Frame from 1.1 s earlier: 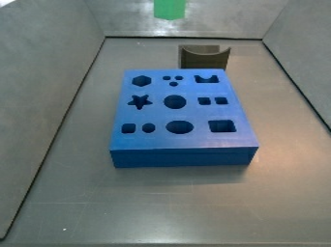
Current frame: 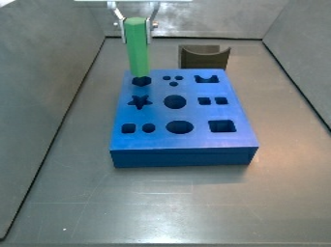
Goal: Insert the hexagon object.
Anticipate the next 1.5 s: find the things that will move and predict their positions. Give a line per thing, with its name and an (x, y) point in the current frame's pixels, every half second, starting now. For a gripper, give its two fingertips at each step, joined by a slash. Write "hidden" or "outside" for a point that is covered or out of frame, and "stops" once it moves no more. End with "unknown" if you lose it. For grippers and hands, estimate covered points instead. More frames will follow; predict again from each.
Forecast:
green hexagonal peg: (138, 47) (139, 55) (139, 65) (139, 74)
robot gripper: (125, 43)/(149, 44) (126, 51)/(150, 51) (127, 60)/(150, 60) (127, 70)/(149, 70)

